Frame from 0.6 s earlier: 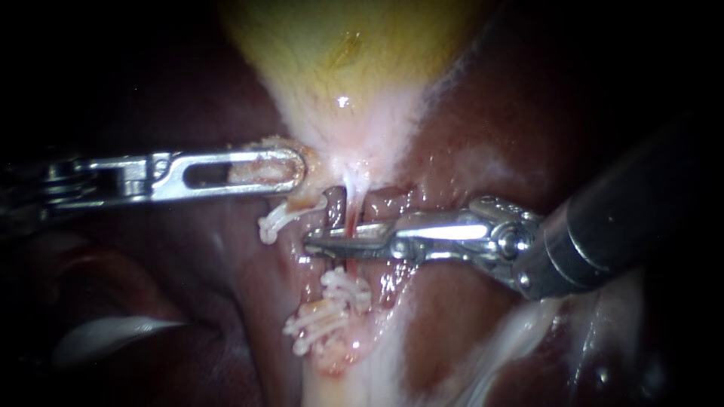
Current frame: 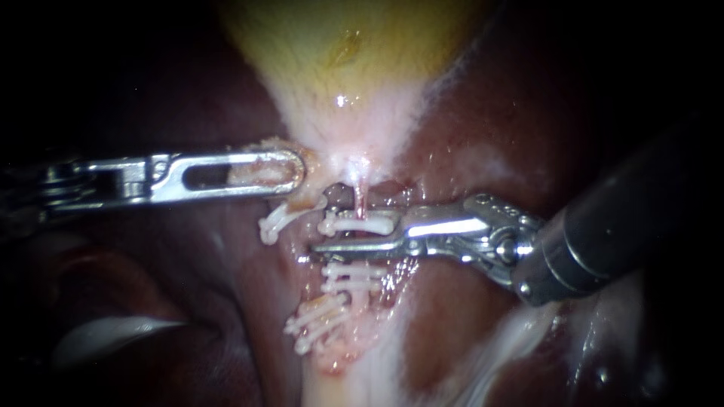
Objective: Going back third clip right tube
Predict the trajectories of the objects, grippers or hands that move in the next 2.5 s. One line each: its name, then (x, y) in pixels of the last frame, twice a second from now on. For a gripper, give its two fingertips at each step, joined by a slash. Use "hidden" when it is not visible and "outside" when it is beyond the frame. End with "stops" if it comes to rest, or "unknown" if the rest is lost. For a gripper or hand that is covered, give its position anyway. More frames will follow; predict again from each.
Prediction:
left gripper: (304, 171)/(301, 165) (303, 171)/(300, 165) (302, 172)/(298, 166) (303, 172)/(300, 166) (319, 171)/(316, 166) (342, 168)/(338, 163)
right gripper: (310, 252)/(325, 223) (350, 254)/(360, 210) (390, 255)/(395, 198) (426, 258)/(427, 189) (441, 263)/(441, 193) (440, 263)/(440, 193)

